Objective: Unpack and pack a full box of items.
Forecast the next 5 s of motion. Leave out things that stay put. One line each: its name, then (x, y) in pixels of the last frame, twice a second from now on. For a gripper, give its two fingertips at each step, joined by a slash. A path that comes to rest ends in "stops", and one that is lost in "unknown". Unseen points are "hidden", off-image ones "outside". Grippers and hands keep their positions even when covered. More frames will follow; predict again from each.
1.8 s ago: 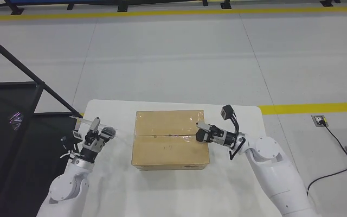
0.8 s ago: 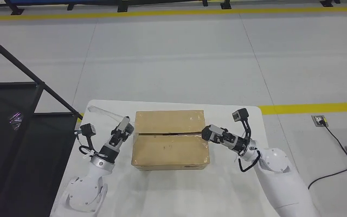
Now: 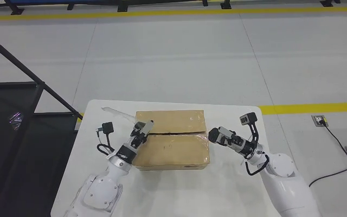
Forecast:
clear packing tape strip: (125, 117) (136, 125) (148, 126) (156, 128) (164, 130) (169, 133) stops
robot's left gripper: (143, 124)/(152, 121) (151, 125)/(164, 124) (156, 124)/(172, 124) (160, 125)/(178, 126) (166, 124)/(186, 125) (170, 123)/(191, 126) (166, 122)/(184, 124) (105, 126)/(107, 126) (101, 145)/(101, 147) stops
robot's right gripper: (221, 128)/(210, 133) (221, 128)/(210, 133) (222, 128)/(211, 134) (224, 128)/(212, 134) (226, 128)/(214, 134) (228, 127)/(215, 134) (231, 126)/(217, 128) (215, 108)/(215, 115) (205, 111)/(210, 112) (199, 110)/(203, 113) (198, 117)/(201, 117)

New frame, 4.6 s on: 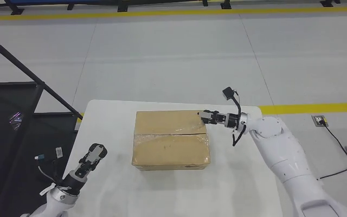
robot's left gripper: (101, 146)/(100, 147) (103, 144)/(101, 145) (102, 144)/(99, 144) (101, 144)/(98, 144) (100, 145)/(95, 146) (101, 145)/(95, 146) (123, 137)/(120, 134) (135, 135)/(134, 131) (112, 136)/(105, 133) (117, 137)/(121, 132) (127, 136)/(137, 133)
robot's right gripper: (199, 113)/(202, 116) (197, 118)/(200, 117) (190, 120)/(195, 118) (191, 121)/(200, 117) (189, 121)/(198, 118) (193, 120)/(193, 120) (190, 125)/(190, 125) (189, 130)/(189, 130) (188, 129)/(188, 129) (187, 127)/(187, 127) (191, 126)/(191, 126)

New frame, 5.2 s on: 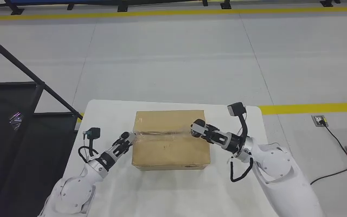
robot's left gripper: (131, 135)/(136, 133) (128, 135)/(130, 134) (126, 135)/(127, 135) (125, 135)/(125, 135) (122, 133)/(122, 133) (120, 130)/(120, 130) (127, 129)/(127, 129) (128, 130)/(129, 130) (124, 132)/(128, 127) (120, 130)/(122, 126) (135, 135)/(143, 126)
robot's right gripper: (191, 125)/(191, 125) (192, 121)/(192, 121) (193, 119)/(193, 119) (192, 120)/(192, 120) (194, 120)/(194, 120) (200, 120)/(200, 120) (204, 122)/(204, 122) (204, 123)/(204, 123) (203, 125)/(203, 125) stops

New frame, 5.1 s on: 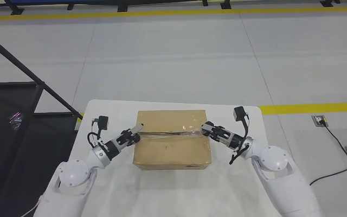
robot's left gripper: (136, 134)/(142, 124) (137, 134)/(142, 126) (132, 131)/(131, 124) (144, 126)/(145, 118) (144, 125)/(147, 115) (146, 127)/(148, 119) (146, 128)/(146, 121) (146, 126)/(147, 117) (147, 128)/(147, 118) (146, 129)/(146, 119) (144, 129)/(143, 120)
robot's right gripper: (202, 125)/(202, 125) (202, 123)/(203, 123) (203, 123)/(203, 123) (203, 121)/(203, 121) (201, 125)/(201, 125) (201, 127)/(201, 127) (201, 126)/(201, 126) (201, 127)/(201, 127) (204, 124)/(206, 127) (211, 121)/(212, 123) (212, 114)/(210, 113)

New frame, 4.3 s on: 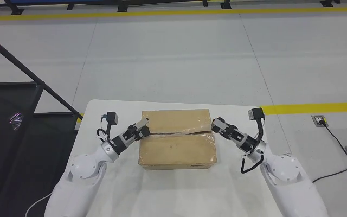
robot's right gripper: (214, 120)/(213, 122) (210, 121)/(210, 122) (217, 108)/(214, 107) (171, 129)/(178, 131) (169, 133)/(170, 133) (210, 123)/(211, 125) (215, 137)/(216, 143) (210, 135)/(211, 144) (211, 135)/(212, 142) (211, 137)/(212, 147) (206, 135)/(208, 141)

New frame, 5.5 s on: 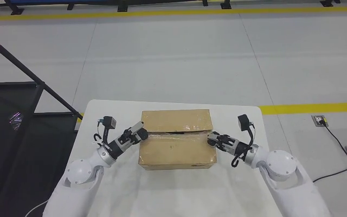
robot's left gripper: (145, 131)/(141, 122) (145, 131)/(141, 122) (149, 128)/(146, 119) (152, 128)/(152, 117) (151, 127)/(150, 116) (153, 127)/(152, 117) (159, 128)/(159, 118) (162, 129)/(163, 118) stops
robot's right gripper: (208, 135)/(208, 135) (202, 129)/(202, 129) (200, 124)/(200, 124) (202, 124)/(202, 124) (202, 120)/(202, 120) (205, 118)/(205, 118) (208, 119)/(208, 119) (208, 121)/(208, 121) (206, 123)/(213, 122) (217, 114)/(222, 114) (181, 123)/(182, 123)

